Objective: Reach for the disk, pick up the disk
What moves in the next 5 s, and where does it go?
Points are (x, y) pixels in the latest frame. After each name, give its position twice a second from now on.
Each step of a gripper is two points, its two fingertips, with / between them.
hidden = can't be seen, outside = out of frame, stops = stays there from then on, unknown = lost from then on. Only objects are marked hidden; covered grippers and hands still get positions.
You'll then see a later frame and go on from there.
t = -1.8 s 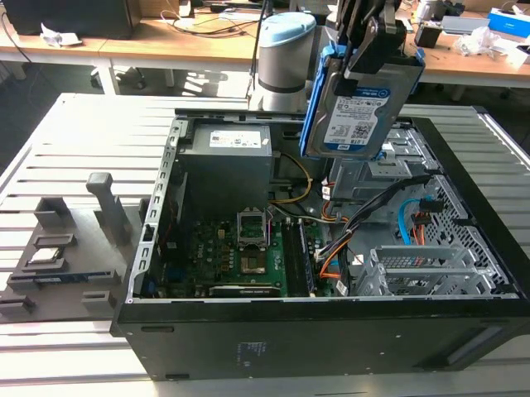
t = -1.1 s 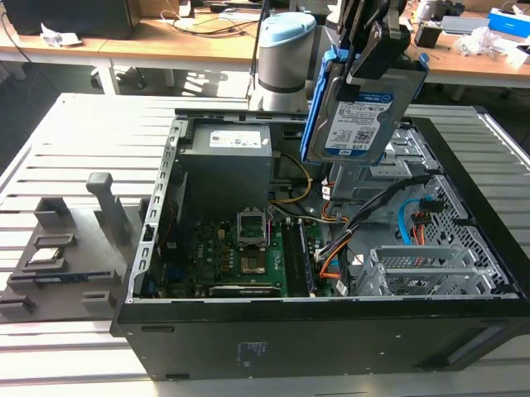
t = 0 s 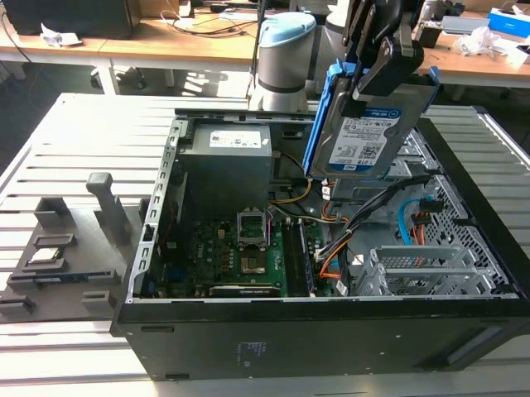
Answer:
hard disk in blue caddy: (368, 123) (370, 128) (373, 134) (375, 138) (377, 143) (378, 147) (380, 151) (382, 156) (383, 160) (385, 164) (386, 168)
gripper: (342, 96)/(346, 112) (344, 101)/(348, 118) (345, 107)/(350, 124) (347, 112)/(352, 130) (348, 117)/(353, 136) (349, 122)/(355, 140) (351, 127)/(356, 146) (352, 131)/(357, 151) (353, 135)/(359, 156) (354, 139)/(360, 160) (355, 143)/(361, 164)

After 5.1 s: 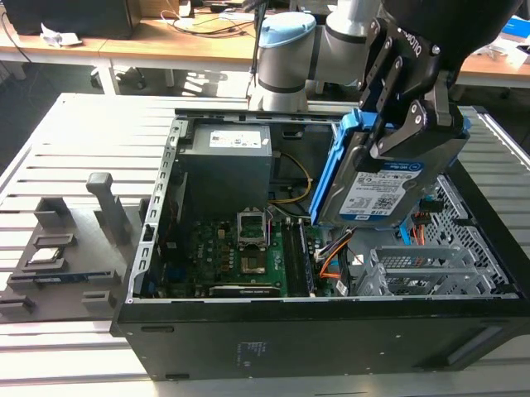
hard disk in blue caddy: (387, 169) (388, 173) (390, 178) (393, 184) (394, 188) (396, 193) (398, 198) (400, 203) (402, 205) (407, 199) (410, 195)
gripper: (356, 144)/(362, 166) (357, 149)/(363, 170) (358, 154)/(365, 176) (360, 161)/(367, 183) (362, 165)/(368, 188) (363, 169)/(369, 193) (364, 175)/(371, 199) (366, 181)/(373, 207) (367, 183)/(374, 209) (369, 177)/(377, 203) (375, 164)/(383, 190)

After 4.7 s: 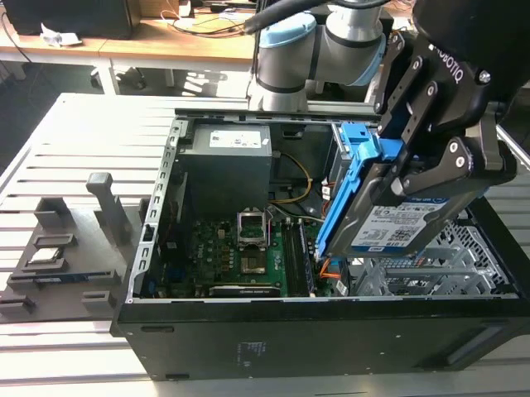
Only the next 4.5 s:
hard disk in blue caddy: (408, 196) (411, 195) (413, 194) (421, 192) (431, 191) (444, 190) (464, 189) (483, 189) (482, 198) (477, 206)
gripper: (372, 172)/(379, 197) (375, 164)/(383, 190) (375, 168)/(384, 194) (375, 169)/(384, 194) (386, 168)/(396, 193) (409, 166)/(421, 191) (435, 165)/(448, 189) (455, 164)/(469, 188) (451, 176)/(464, 200) (447, 183)/(460, 207)

